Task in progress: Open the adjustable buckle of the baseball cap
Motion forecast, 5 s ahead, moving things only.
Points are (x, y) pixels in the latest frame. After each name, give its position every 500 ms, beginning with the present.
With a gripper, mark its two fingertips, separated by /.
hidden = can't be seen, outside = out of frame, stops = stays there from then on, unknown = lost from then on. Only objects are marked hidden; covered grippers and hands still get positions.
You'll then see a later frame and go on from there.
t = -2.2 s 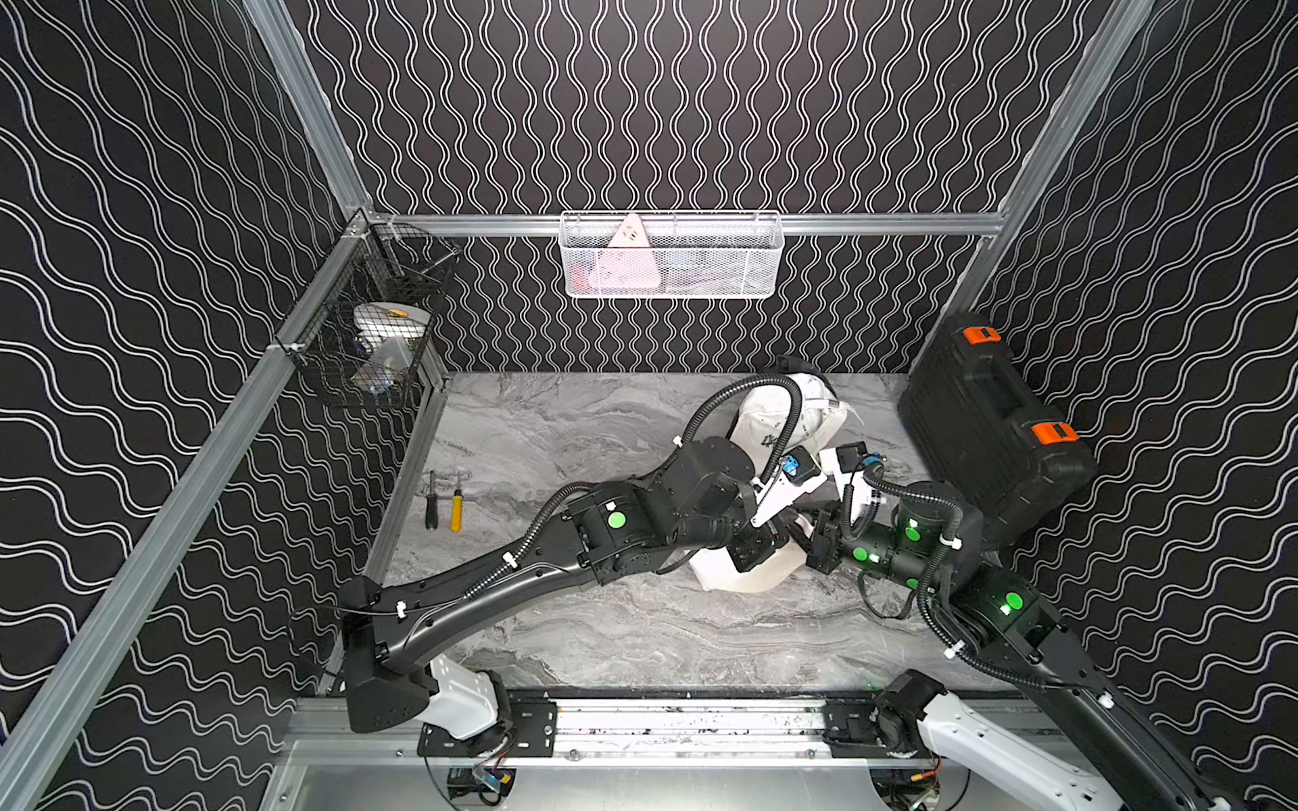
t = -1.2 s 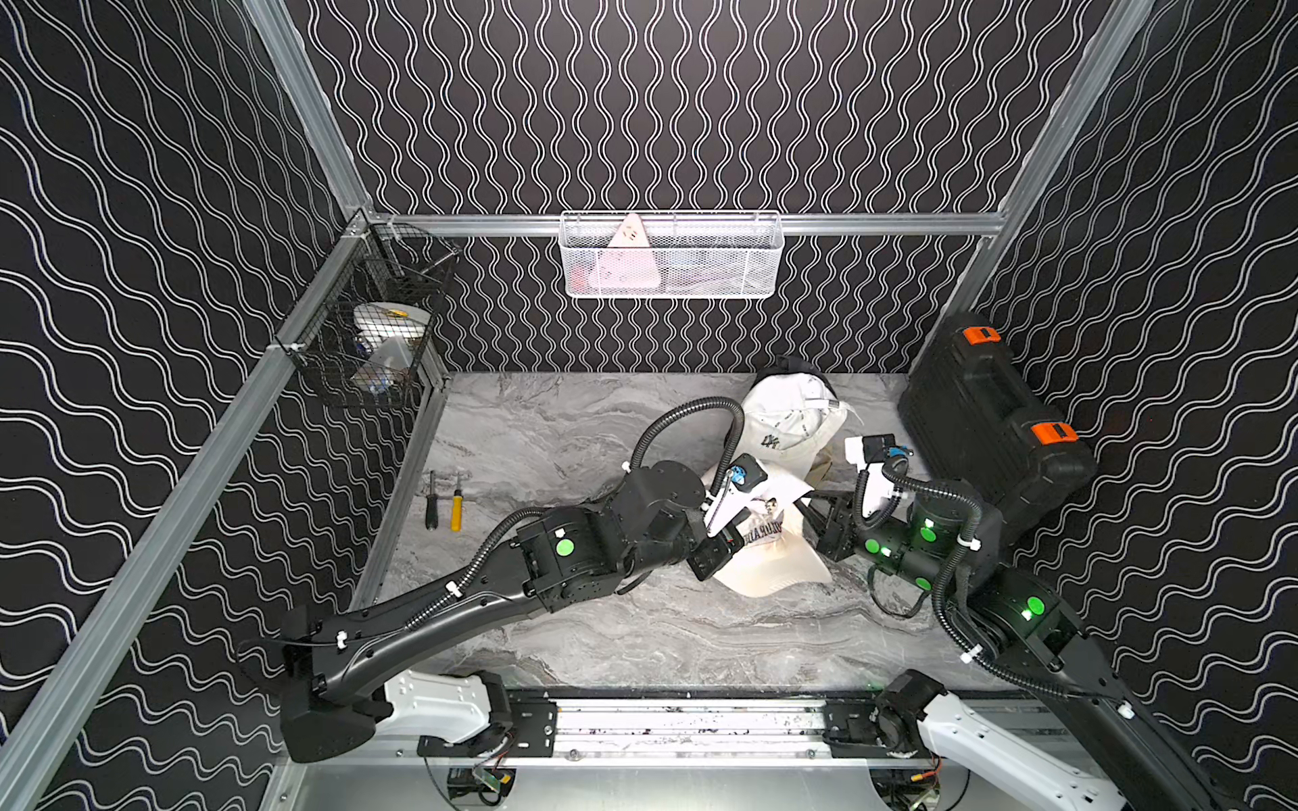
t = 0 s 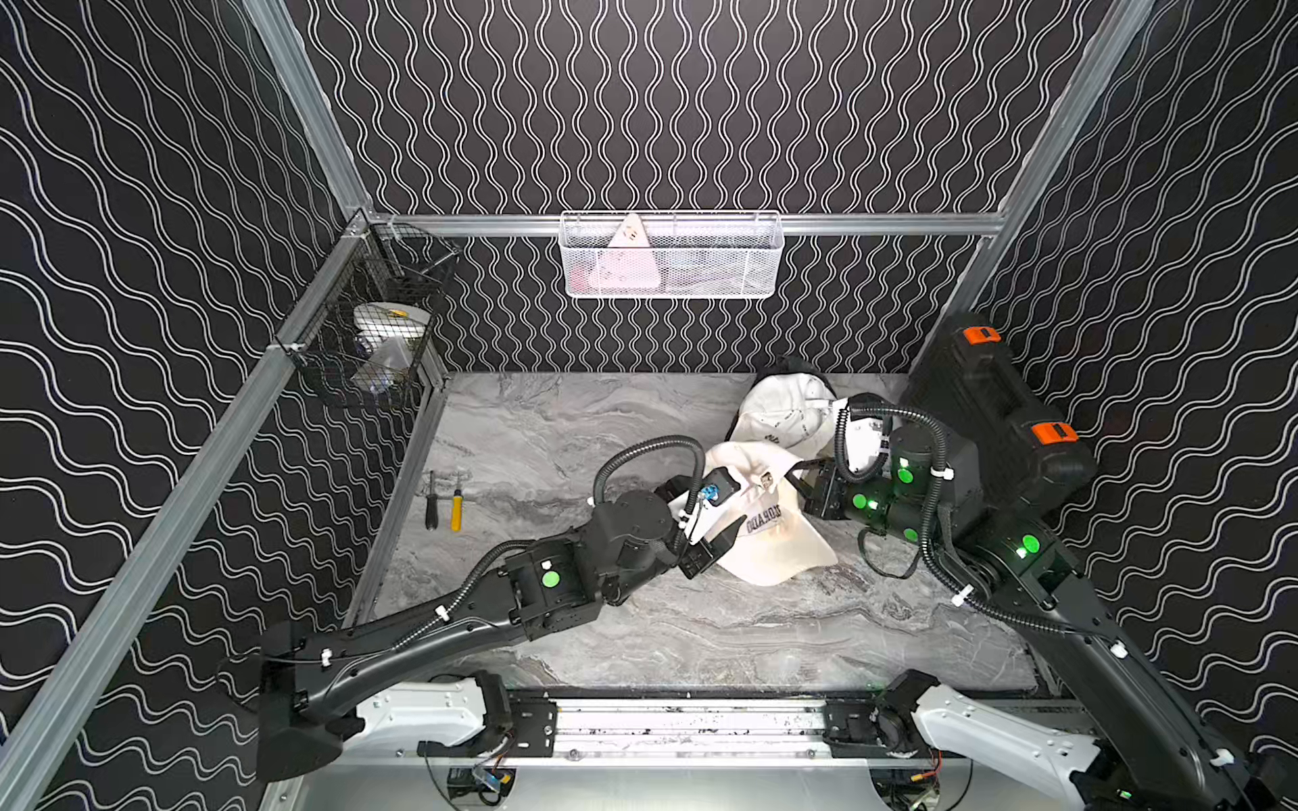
cream baseball cap: (765, 513) (762, 515) (760, 517) (760, 519) (757, 526) (762, 544) (761, 554) (755, 559) (751, 560) (754, 555) (761, 547)
robot's left gripper: (717, 483)/(745, 519) (728, 475)/(758, 512) (742, 482)/(761, 506) (753, 495)/(758, 502) (760, 495)/(761, 497) (763, 496)/(765, 499) (771, 501)/(772, 503) (777, 506)/(778, 508) (775, 512)/(776, 515) (770, 519)/(772, 522) (764, 526)/(766, 529)
robot's right gripper: (787, 466)/(787, 466) (776, 472)/(777, 472) (777, 474)/(778, 474) (783, 471)/(783, 471) (788, 475)/(789, 475) (787, 494)/(804, 486) (785, 504)/(804, 492) (782, 506)/(793, 497) (780, 509)/(781, 509) (785, 497)/(785, 497) (798, 488)/(798, 487)

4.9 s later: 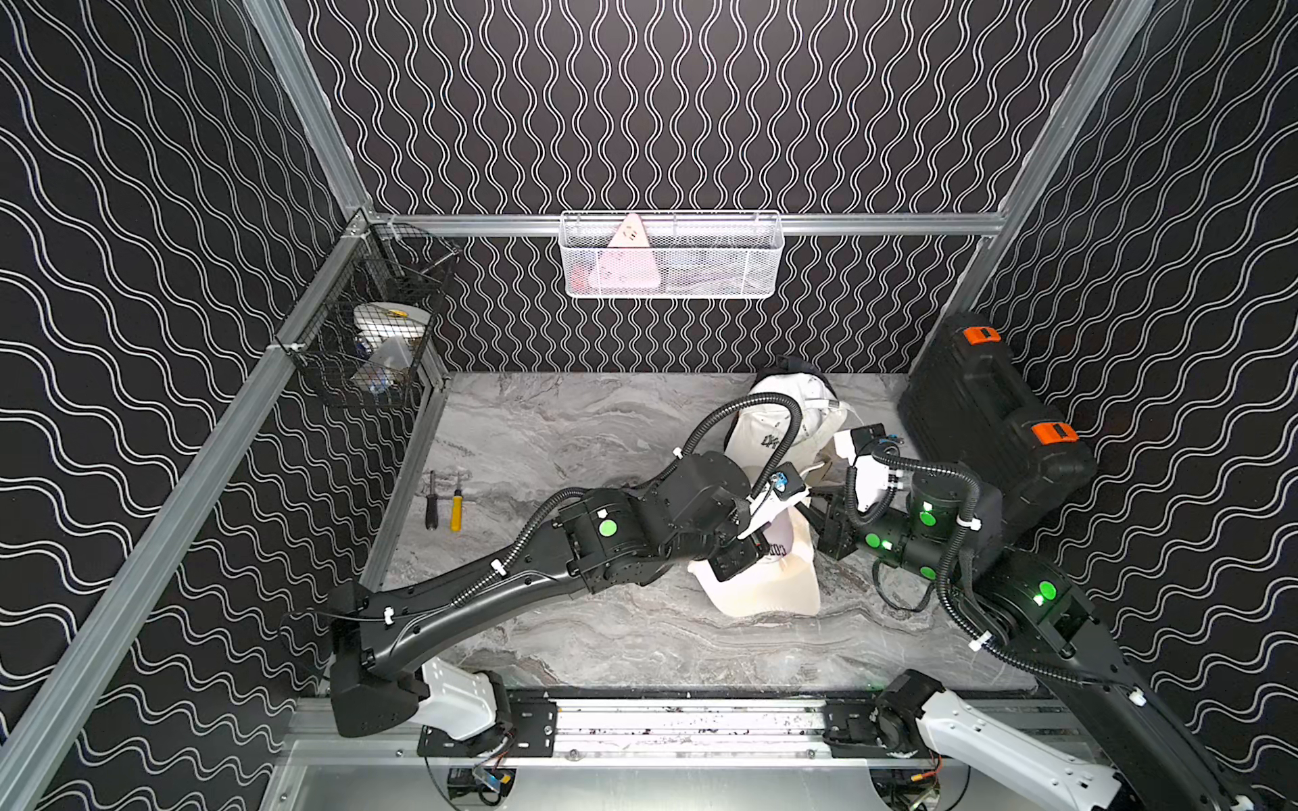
cream baseball cap: (756, 551) (775, 536) (770, 532) (721, 554) (684, 543) (646, 490) (583, 442) (533, 409) (497, 420) (487, 424) (487, 422)
robot's left gripper: (766, 524)/(767, 526) (759, 531)/(760, 534) (745, 531)/(747, 533) (710, 494)/(712, 496) (662, 449)/(664, 450) (600, 396)/(602, 396) (540, 356)/(542, 356) (491, 324)/(493, 324) (444, 315)/(481, 303) (509, 313)/(552, 308) (603, 350)/(638, 355)
robot's right gripper: (792, 490)/(793, 490) (811, 480)/(811, 479) (828, 471)/(828, 471) (768, 507)/(783, 506) (764, 508)/(791, 506) (771, 511)/(799, 510) (764, 509)/(791, 507) (752, 493)/(779, 492) (757, 490)/(783, 488) (772, 491)/(800, 490) (800, 494)/(830, 494)

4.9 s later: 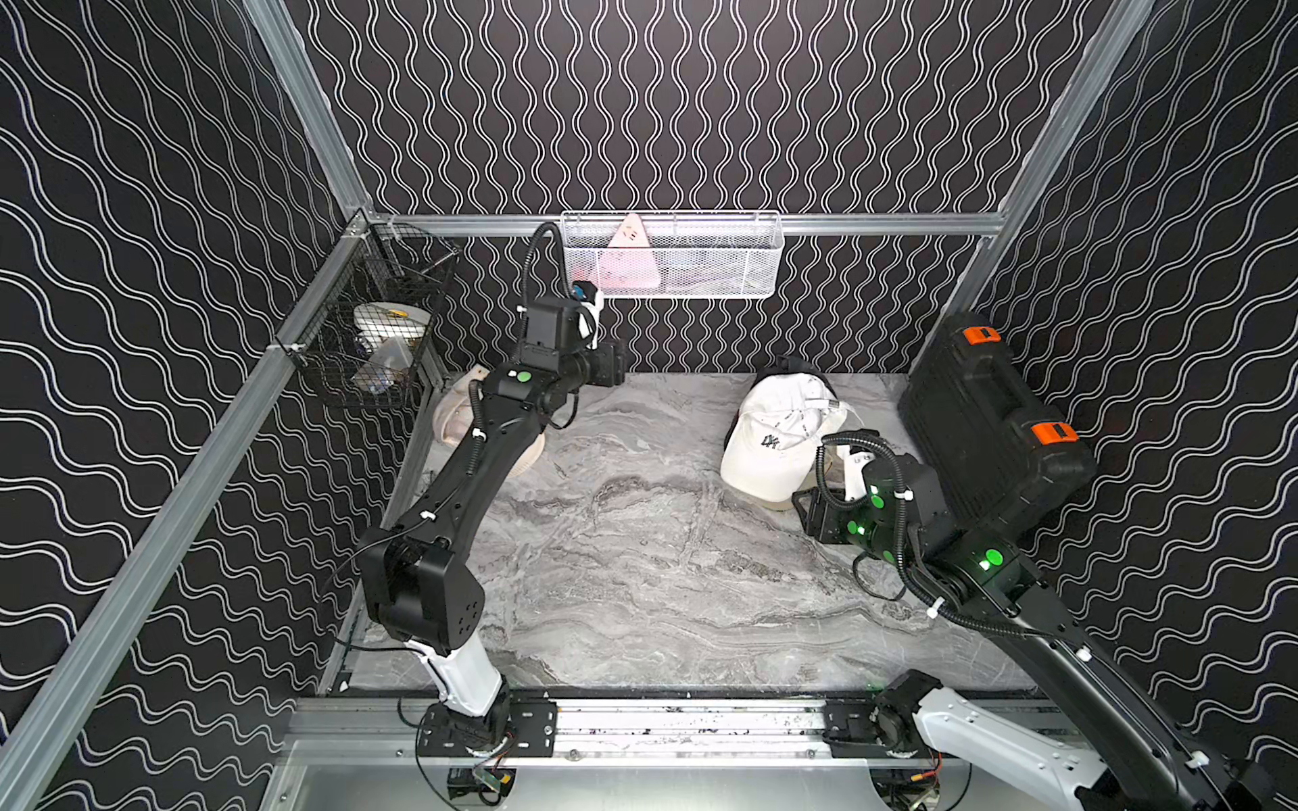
white baseball cap: (781, 434) (781, 434) (781, 434) (780, 434) (777, 434) (774, 432) (759, 444) (730, 458) (714, 472) (712, 484) (711, 494)
robot's left gripper: (593, 348)/(628, 352) (675, 384)/(706, 396) (709, 396)/(739, 409) (719, 408)/(747, 421) (732, 417)/(746, 423) (740, 415)/(743, 416) (725, 422)/(727, 423) (698, 434)/(701, 435) (680, 449)/(683, 451) (670, 461)/(673, 462) (676, 471)/(679, 473)
robot's right gripper: (796, 494)/(825, 494) (815, 494)/(849, 495) (827, 497)/(867, 498) (829, 497)/(872, 498) (829, 497)/(871, 498) (833, 497)/(875, 498) (837, 493)/(879, 495) (829, 493)/(869, 496) (826, 489)/(859, 498) (800, 480)/(815, 495) (789, 469)/(801, 485)

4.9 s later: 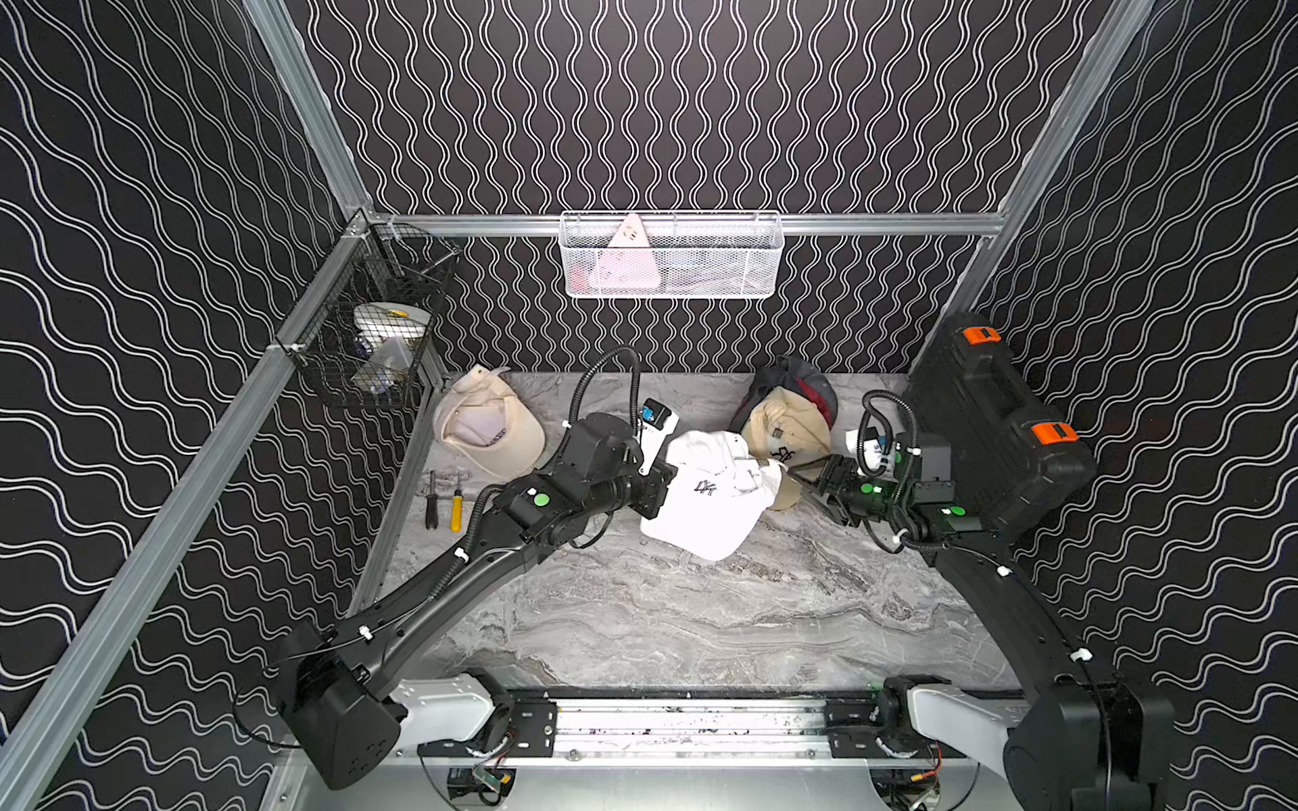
white baseball cap: (710, 493) (718, 501) (720, 499) (723, 497) (730, 505) (740, 507) (759, 501) (797, 507) (744, 541) (748, 533) (741, 545)
robot's left gripper: (674, 470)/(677, 472) (685, 476)/(687, 478) (688, 474)/(691, 476) (691, 473)/(694, 475) (697, 482)/(700, 484) (693, 481)/(714, 498) (708, 490)/(732, 517) (684, 485)/(712, 515) (715, 443)/(744, 473) (739, 438)/(767, 469) (749, 449)/(775, 479)
robot's right gripper: (790, 470)/(803, 485) (784, 470)/(794, 484) (774, 477)/(785, 489) (775, 482)/(786, 492) (781, 476)/(783, 478) (790, 465)/(790, 465) (803, 460)/(803, 460) (819, 449)/(820, 449) (771, 482)/(772, 481) (744, 496)/(744, 496) (739, 502)/(739, 501)

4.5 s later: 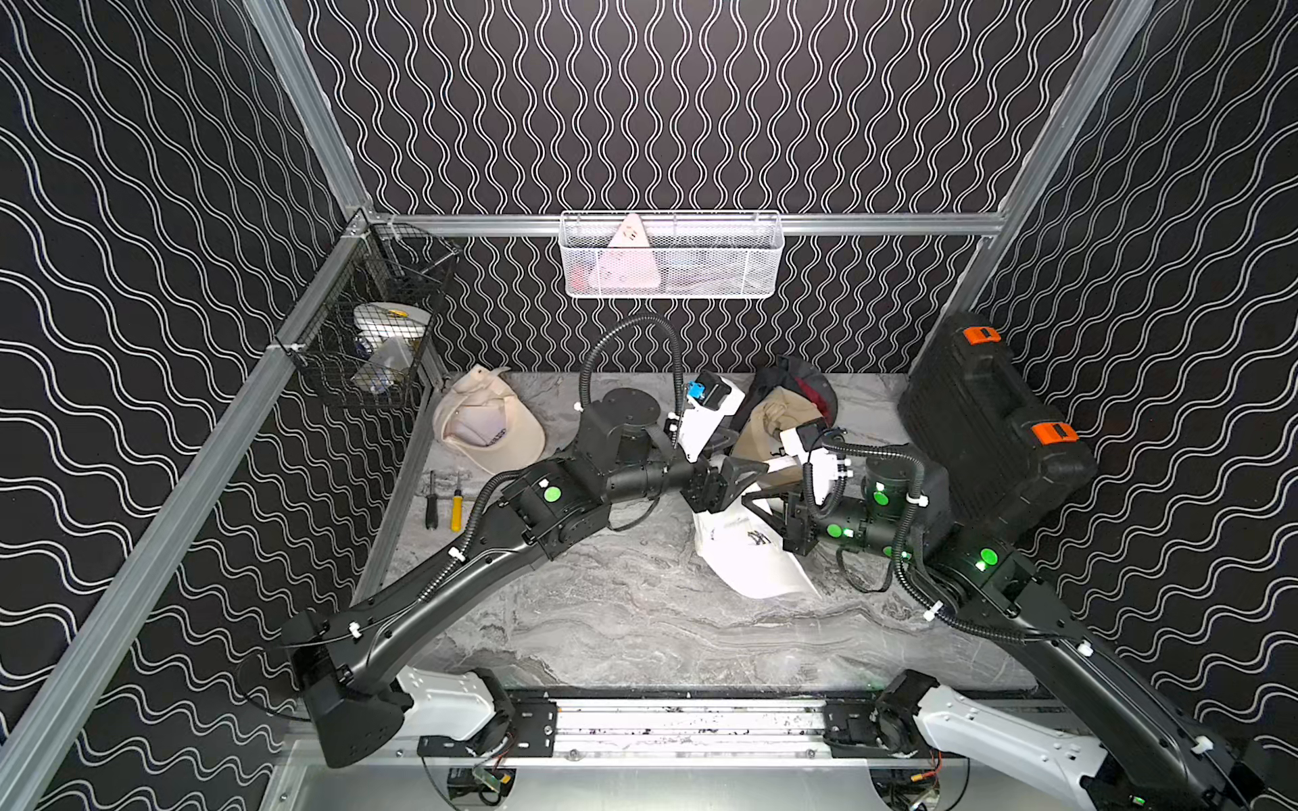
white baseball cap: (748, 533) (741, 545) (734, 557) (735, 559) (746, 548) (748, 542) (746, 540) (745, 538) (743, 541) (750, 545) (733, 554)
robot's left gripper: (739, 438)/(767, 469) (749, 449)/(775, 479) (765, 471)/(771, 479) (758, 475)/(761, 478) (744, 478)/(746, 482) (710, 468)/(723, 484) (712, 479)/(729, 500) (725, 475)/(742, 496) (738, 488)/(740, 490) (743, 502)/(744, 504) (744, 499)/(746, 502)

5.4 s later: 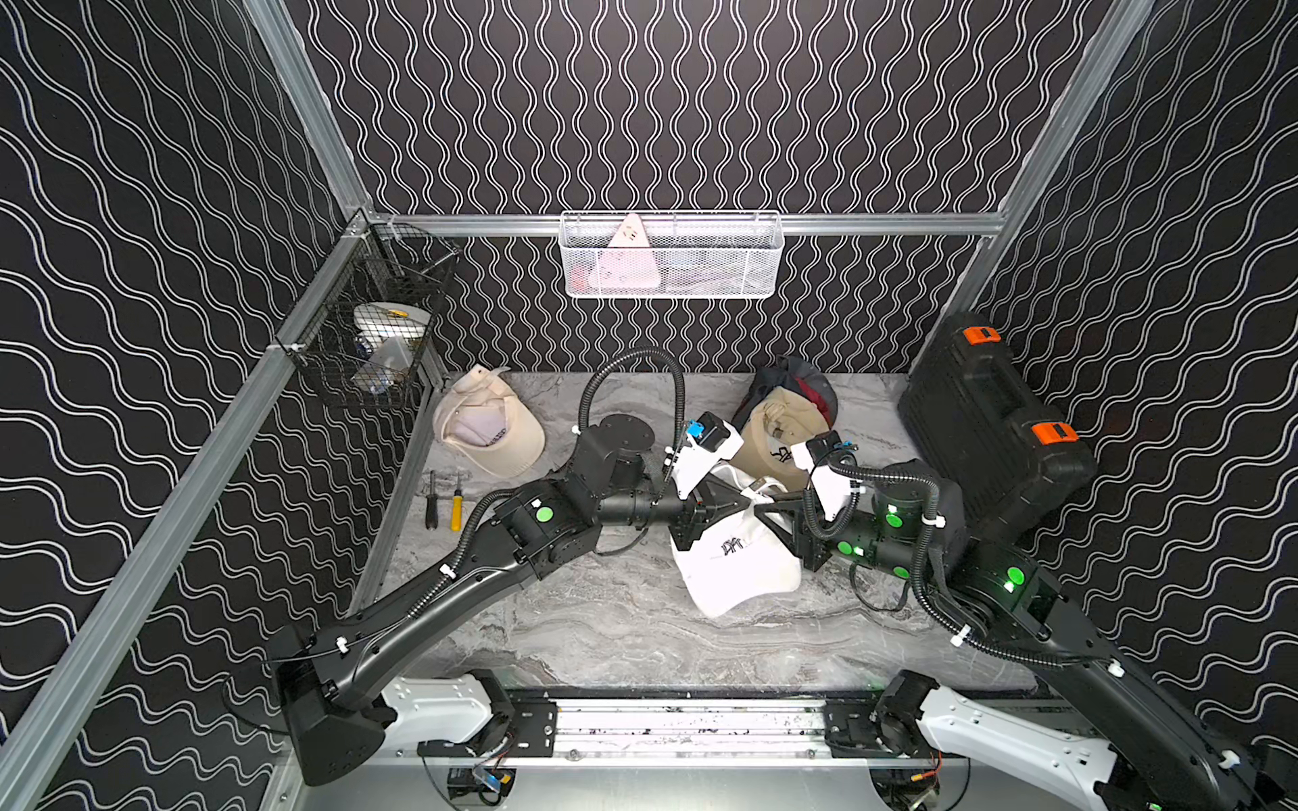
robot's left gripper: (748, 501)/(749, 503) (753, 502)/(755, 504) (756, 506)/(758, 509) (756, 510)/(758, 513) (758, 514)/(759, 516) (759, 516)/(760, 518) (756, 520)/(758, 522) (751, 528)/(753, 531) (745, 534)/(746, 536) (732, 543)/(733, 545) (734, 522)/(735, 524)
robot's right gripper: (757, 507)/(767, 498) (756, 507)/(767, 497) (762, 505)/(773, 495) (758, 509)/(771, 497) (754, 508)/(764, 498) (757, 506)/(758, 504) (767, 497)/(768, 496) (778, 486)/(780, 485) (788, 474)/(789, 474) (798, 473)/(799, 472) (780, 492)/(782, 491)

